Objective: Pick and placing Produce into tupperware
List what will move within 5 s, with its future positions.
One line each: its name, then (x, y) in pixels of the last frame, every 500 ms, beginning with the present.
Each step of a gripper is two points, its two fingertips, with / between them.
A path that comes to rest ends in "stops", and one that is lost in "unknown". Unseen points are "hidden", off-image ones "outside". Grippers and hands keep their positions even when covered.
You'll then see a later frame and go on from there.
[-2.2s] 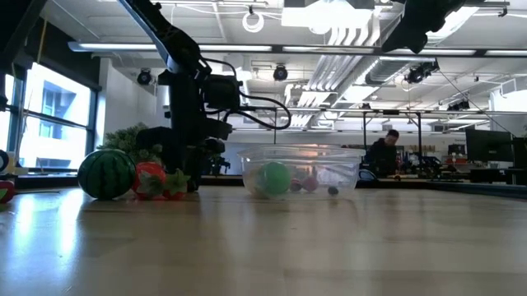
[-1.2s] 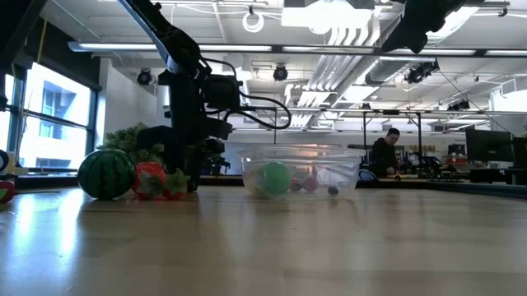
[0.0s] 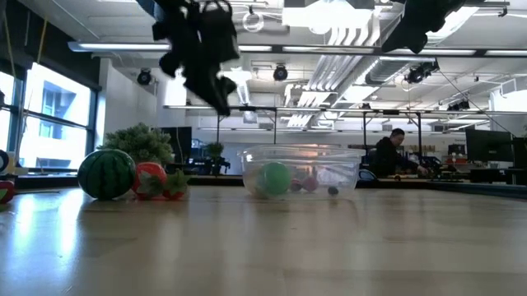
dark blackberry: (224, 109) (246, 125) (268, 142) (290, 159) (296, 171) (301, 183) (331, 188) stops
robot's left gripper: (229, 112)/(224, 109) (278, 49)/(275, 46) (300, 107)/(298, 106) (296, 162)/(293, 162) (280, 173)/(276, 173) (282, 172)/(277, 173) (284, 155)/(279, 154) (228, 92)/(222, 85) (186, 127)/(179, 121) (159, 144)/(150, 140) (163, 152)/(154, 149)

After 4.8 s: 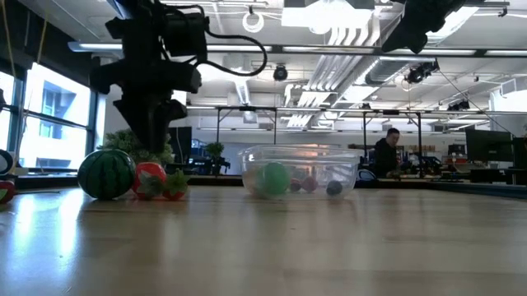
red apple: (149, 178) (149, 178) (149, 178) (149, 178) (150, 178) (152, 178) (152, 178) (154, 176) (171, 150) (227, 63) (278, 84)
robot's left gripper: (160, 152)/(151, 149) (164, 152)/(153, 151) (163, 154)/(147, 150) (154, 175)/(138, 174) (156, 186)/(141, 187) (164, 184)/(150, 186) (162, 185)/(151, 185) (162, 185)/(151, 185) (179, 162)/(170, 160) (239, 61)/(235, 54) (290, 82)/(289, 78)

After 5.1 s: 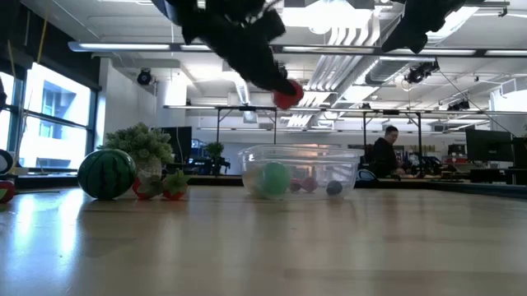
red apple: (287, 94) (285, 139) (282, 152) (279, 166) (287, 173) (304, 177) stops
pale yellow fruit: (261, 179) (261, 179) (257, 179) (253, 178) (250, 177) stops
robot's left gripper: (298, 98)/(296, 96) (295, 142)/(290, 141) (294, 162)/(289, 162) (289, 168)/(283, 168) (291, 166)/(285, 171) (291, 166)/(284, 172) (283, 124)/(278, 125) (229, 74)/(222, 58) (178, 96)/(174, 85) (150, 92)/(150, 79) (112, 106)/(120, 91)

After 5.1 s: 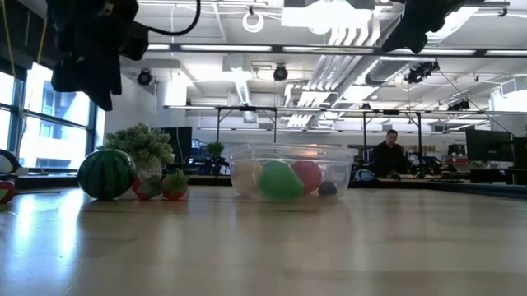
robot's left gripper: (109, 110)/(117, 97) (107, 122)/(111, 111) (115, 137)/(120, 124) (114, 154)/(119, 142) (110, 165)/(113, 156) (110, 171)/(114, 164) (110, 181)/(113, 173) (111, 187)/(113, 181) (106, 192)/(107, 188) (109, 192)/(111, 188) (111, 191)/(113, 188)

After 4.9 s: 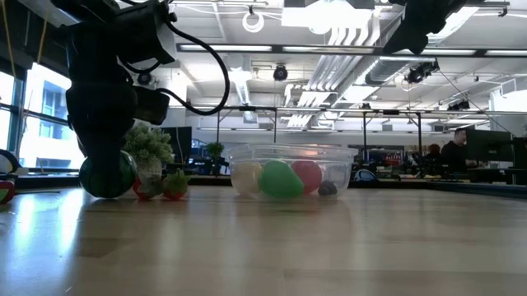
small striped watermelon: (108, 173) (109, 173) (107, 170) (133, 133) (218, 62) (268, 57) (272, 109) (266, 142) (264, 147) (264, 148) (265, 158)
robot's left gripper: (111, 191)/(113, 188) (111, 191)/(113, 188) (110, 191)/(112, 188) (129, 153)/(131, 149) (235, 57)/(239, 45) (283, 58)/(288, 41) (281, 137)/(286, 124) (269, 161)/(273, 152) stops

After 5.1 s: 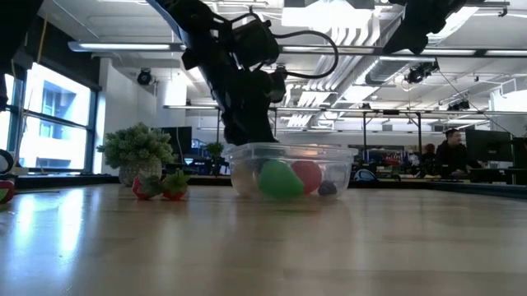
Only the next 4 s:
robot's left gripper: (267, 164)/(274, 154) (269, 153)/(276, 142) (239, 96)/(244, 75) (182, 93)/(180, 72) (157, 130)/(139, 115) (149, 160)/(125, 157) (156, 163)/(132, 163) (158, 189)/(133, 195) (157, 194)/(137, 198)

